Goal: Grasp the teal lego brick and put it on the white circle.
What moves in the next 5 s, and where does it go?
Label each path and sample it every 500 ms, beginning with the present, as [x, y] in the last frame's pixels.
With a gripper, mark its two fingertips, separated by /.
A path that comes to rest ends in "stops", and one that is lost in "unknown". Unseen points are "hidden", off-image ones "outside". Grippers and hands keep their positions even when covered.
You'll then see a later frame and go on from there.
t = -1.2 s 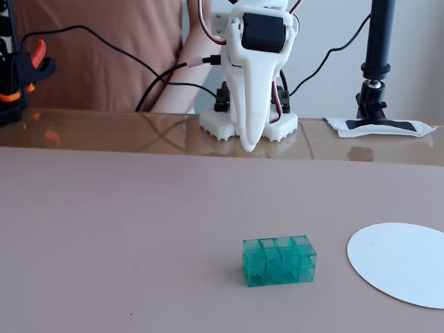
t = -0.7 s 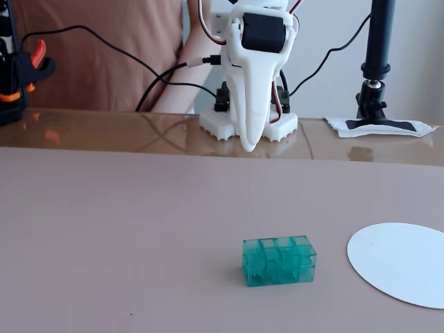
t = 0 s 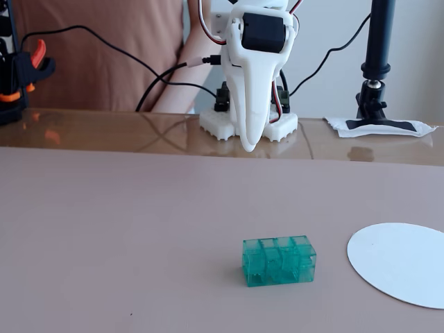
teal lego brick: [279, 261] [279, 261] [279, 261] [279, 261] [279, 261] [279, 261] [268, 238] [251, 201] [361, 52] [431, 181] [412, 237]
white robot gripper: [248, 151]/[253, 144] [262, 151]/[267, 144] [262, 150]/[268, 143] [259, 104]/[266, 96] [261, 92]/[285, 82] [254, 185]/[298, 209] [252, 216]/[288, 253] [254, 203]/[273, 223] [354, 49]/[387, 64] [416, 177]/[442, 191] [400, 218]/[436, 241]

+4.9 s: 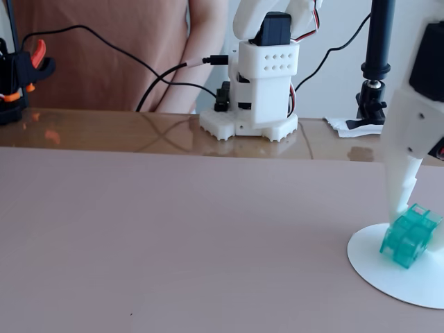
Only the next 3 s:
white robot gripper: [395, 226]/[434, 250] [419, 187]/[443, 205] outside outside [248, 87]/[253, 78] [246, 116]/[250, 107] [244, 133]/[248, 124]

